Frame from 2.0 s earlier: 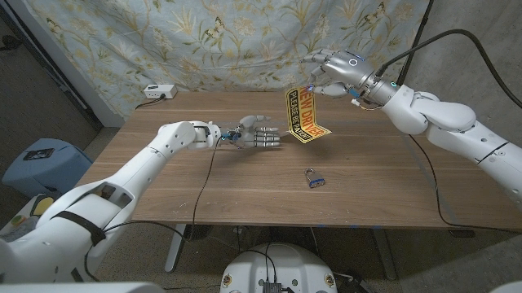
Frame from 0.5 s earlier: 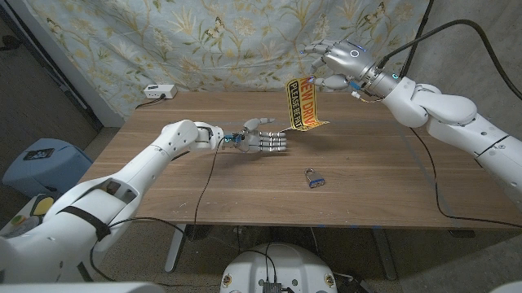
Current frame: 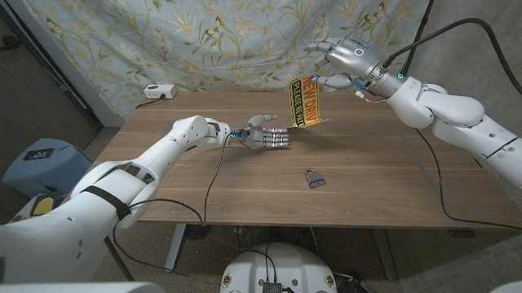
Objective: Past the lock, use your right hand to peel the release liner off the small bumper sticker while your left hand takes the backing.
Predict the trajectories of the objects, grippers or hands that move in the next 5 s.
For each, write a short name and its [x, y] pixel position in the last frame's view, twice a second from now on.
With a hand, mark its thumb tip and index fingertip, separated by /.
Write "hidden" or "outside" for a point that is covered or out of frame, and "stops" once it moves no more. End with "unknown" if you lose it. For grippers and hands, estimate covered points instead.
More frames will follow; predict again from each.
white release liner: [302, 111] [301, 110] [301, 109] [300, 108] [297, 109] [294, 109] [291, 109] [289, 109] [288, 109] stops
left robot hand: [277, 116]/[288, 130] [283, 120]/[294, 130] [288, 124]/[299, 129] [287, 125]/[299, 128] [283, 116]/[293, 120] [277, 111]/[287, 115] [267, 111]/[277, 115] [262, 112]/[273, 116] [258, 114]/[270, 118] [256, 114]/[267, 119] [254, 115]/[265, 119]
right robot hand: [312, 78]/[314, 72] [312, 78]/[314, 72] [312, 77]/[314, 72] [312, 77]/[315, 72] [314, 77]/[316, 72] [314, 78]/[318, 72] [316, 80]/[319, 74] [317, 81]/[320, 76] [319, 81]/[322, 76] [322, 81]/[325, 76] [326, 82]/[329, 76]

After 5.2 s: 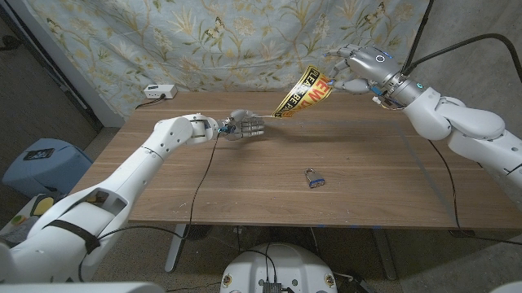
yellow bumper sticker: [303, 96] [308, 96] [312, 95] [315, 94] [318, 92] [324, 97] [331, 105] [336, 111] [337, 112] [337, 114] [332, 113]
white release liner: [285, 111] [282, 113] [279, 116] [275, 116] [273, 116] [269, 119] [264, 122] [263, 126] [267, 130] [271, 133] [270, 134]
left robot hand: [253, 115]/[264, 120] [250, 116]/[263, 120] [250, 116]/[262, 120] [248, 116]/[260, 120] [247, 116]/[259, 121] [244, 116]/[256, 121] [242, 116]/[254, 121] [243, 116]/[254, 122] [248, 115]/[259, 123] [252, 113]/[263, 124] [248, 111]/[259, 122]
right robot hand: [328, 82]/[330, 77] [334, 83]/[336, 77] [338, 82]/[341, 77] [343, 81]/[345, 76] [346, 81]/[348, 76] [349, 81]/[351, 75] [351, 81]/[354, 75] [351, 82]/[354, 76] [349, 84]/[351, 78] [346, 87]/[348, 80] [340, 89]/[341, 82]

